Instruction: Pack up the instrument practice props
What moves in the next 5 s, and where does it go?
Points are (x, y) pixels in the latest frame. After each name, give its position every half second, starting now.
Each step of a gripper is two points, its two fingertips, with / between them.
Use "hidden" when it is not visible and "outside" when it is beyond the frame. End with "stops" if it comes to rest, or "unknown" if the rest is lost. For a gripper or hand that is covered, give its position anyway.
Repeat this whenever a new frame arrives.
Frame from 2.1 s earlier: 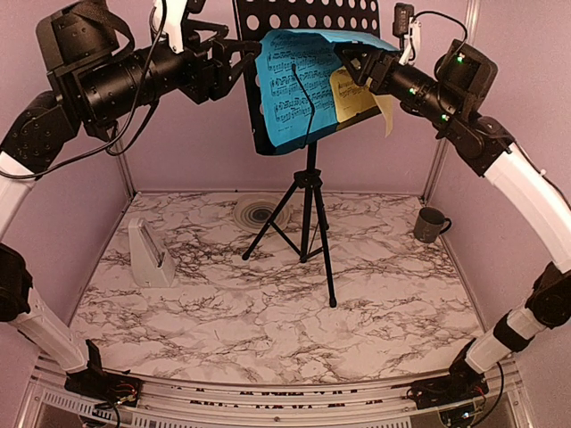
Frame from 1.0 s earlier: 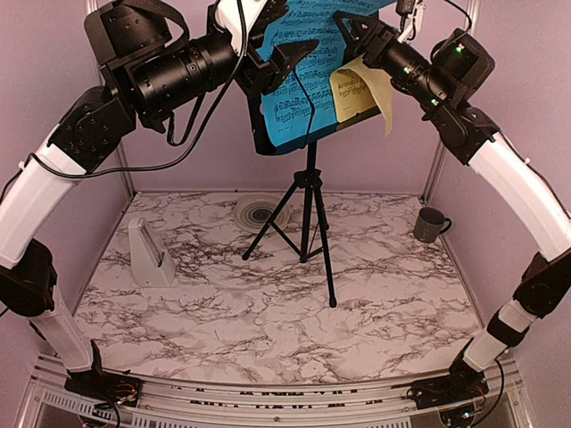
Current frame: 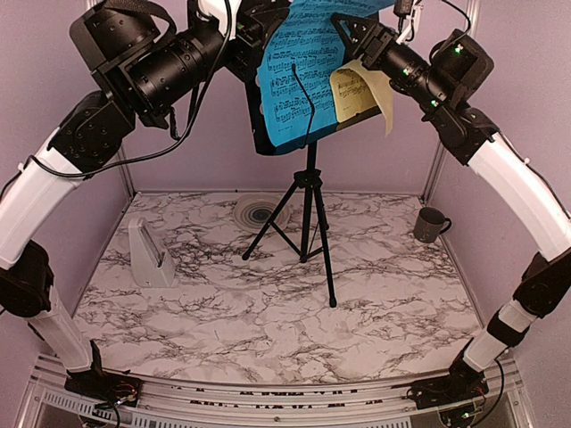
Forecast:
blue sheet of music: (305, 64) (306, 63) (306, 62) (307, 64) (305, 63) (303, 63) (303, 62) (303, 62) (281, 62) (258, 62) (217, 68)
robot's left gripper: (271, 2)/(287, 12) (281, 4)/(293, 12) (282, 8)/(301, 22) (289, 9)/(289, 9) (287, 8)/(287, 8) (286, 7)/(286, 7) (285, 6)/(285, 6) (283, 5)/(283, 5) outside outside outside
robot's right gripper: (333, 17)/(346, 22) (335, 17)/(348, 22) (332, 17)/(345, 21) (329, 25)/(340, 30) (323, 64)/(331, 69) (301, 87)/(310, 91) (301, 92)/(303, 92) (305, 93)/(306, 93) stops

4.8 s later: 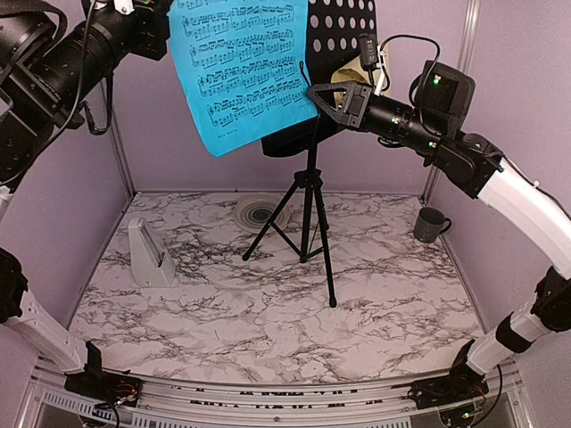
blue sheet of music: (243, 62) (186, 83) (192, 109) (198, 135) (202, 203) (214, 243) (224, 275) (216, 269) (213, 270) (212, 273) (211, 276)
robot's left gripper: outside (122, 14)/(122, 14) (150, 45)/(150, 45) (160, 95)/(160, 95) (175, 164)/(175, 164) (189, 219)/(189, 219) (203, 232)/(203, 232) (190, 225)/(192, 225) (174, 226)/(199, 225) (156, 189)/(190, 185) (174, 151)/(202, 148)
robot's right gripper: (309, 91)/(310, 91) (307, 91)/(307, 91) (302, 91)/(308, 93) (319, 89)/(326, 91) (349, 87)/(356, 89) (358, 88)/(366, 90) (367, 87)/(375, 90) (370, 91)/(378, 93) (372, 92)/(381, 94) (378, 99)/(388, 101) (385, 109)/(397, 111)

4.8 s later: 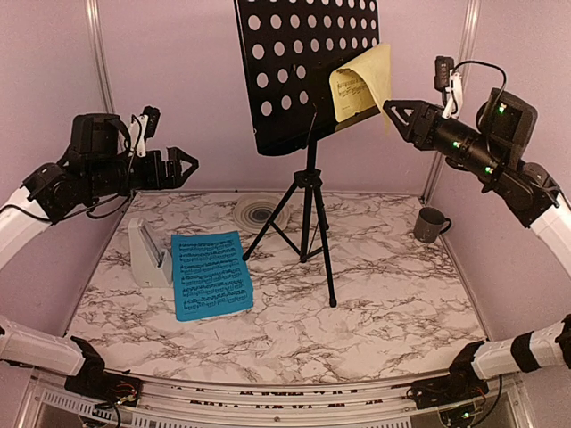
yellow sheet of music: (363, 84) (363, 84) (363, 84) (363, 84) (364, 85) (363, 85) (361, 85) (361, 85) (366, 86) (389, 99) (404, 105)
black tripod music stand: (309, 120) (309, 120) (309, 120) (309, 120) (307, 120) (304, 115) (301, 111) (303, 111) (306, 112) (326, 116) (339, 118)
robot's left gripper: (165, 166)/(196, 164) (204, 131)/(221, 132) (241, 110)/(256, 111) (257, 98)/(262, 99) (248, 99)/(250, 100) (228, 92)/(230, 92) (227, 91)/(229, 91) (232, 93)/(235, 93) (236, 93)/(247, 94) stops
robot's right gripper: (385, 104)/(396, 107) (391, 118)/(404, 120) (376, 171)/(389, 171) (344, 197)/(355, 195) (318, 218)/(329, 214) (311, 225)/(320, 221) (309, 234)/(320, 230) (306, 229)/(317, 226) (304, 225)/(306, 224) (320, 238)/(323, 237) (328, 246)/(331, 245)

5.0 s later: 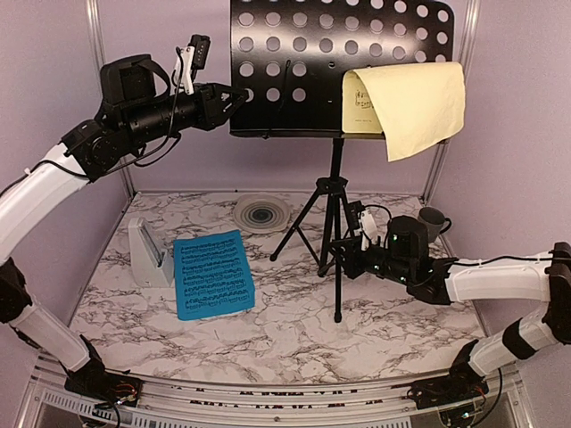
robot's left gripper: (236, 94)/(246, 95) (242, 92)/(251, 93) (236, 89)/(244, 90) (242, 91)/(249, 92) (223, 97)/(232, 100) (238, 108)/(250, 125) (311, 111)/(329, 161) (346, 72)/(372, 130) (375, 53)/(404, 100) (369, 41)/(399, 81) (390, 51)/(406, 73)
robot's right gripper: (328, 246)/(331, 245) (328, 248)/(331, 246) (327, 250)/(330, 248) (327, 250)/(331, 248) (328, 245)/(345, 238) (353, 226)/(371, 220) (396, 153)/(410, 153) (416, 115)/(427, 117) (416, 93)/(428, 94) (415, 86)/(427, 88) (419, 74)/(432, 77)

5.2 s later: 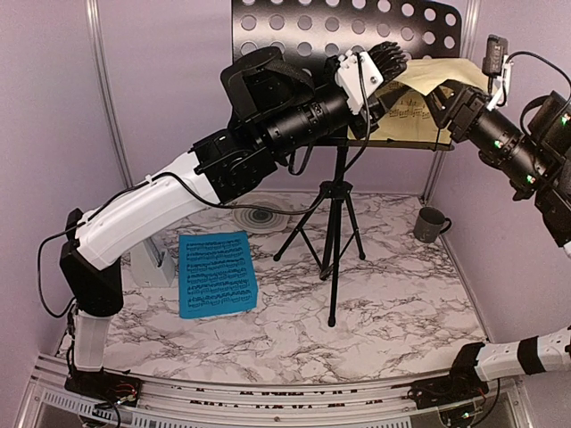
blue sheet of music: (217, 275) (218, 273) (245, 292) stops
yellow sheet of music: (408, 95) (406, 93) (406, 91) (404, 93) (398, 85) (383, 72) (368, 59) (339, 77) (278, 154) (279, 193) (285, 239)
robot's left gripper: (396, 65)/(409, 85) (392, 55)/(392, 55) (389, 50)/(389, 50) (389, 54)/(389, 54) (380, 47)/(380, 47) (368, 38)/(368, 38) (330, 4)/(330, 4) (278, 38)/(278, 38) (259, 107)/(259, 107) (217, 147)/(217, 147) (234, 171)/(234, 171)
robot's right gripper: (416, 76)/(429, 79) (424, 84)/(440, 88) (432, 89)/(451, 94) (421, 97)/(431, 99) (431, 99)/(431, 99) (430, 96)/(431, 96) (430, 96)/(431, 96) (429, 96)/(430, 96) (423, 95)/(438, 97) (433, 94)/(449, 97) (429, 107)/(445, 108)

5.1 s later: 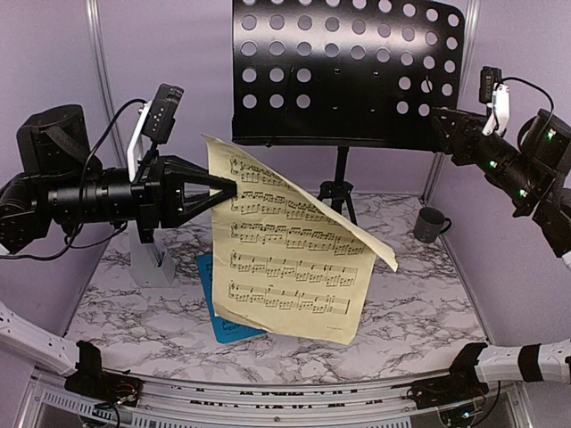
yellow sheet of music: (285, 250) (265, 284) (254, 288) (251, 287) (248, 285) (251, 285) (260, 287) (277, 296) stops
robot's left gripper: (236, 188)/(236, 188) (234, 246)/(234, 246) (222, 258)/(222, 258) (209, 254)/(209, 254) (212, 261)/(212, 261) (206, 260)/(218, 248) (202, 237)/(218, 222) (196, 234)/(218, 225) (210, 275)/(235, 275) (214, 269)/(234, 268) (226, 270)/(238, 268)
robot's right gripper: (431, 111)/(446, 112) (435, 127)/(449, 127) (432, 130)/(444, 130) (431, 131)/(443, 130) (426, 132)/(438, 131) (426, 133)/(439, 132) (422, 134)/(435, 133) (408, 148)/(419, 144) (336, 256)/(343, 243) (299, 298)/(306, 285) (297, 295)/(304, 282)

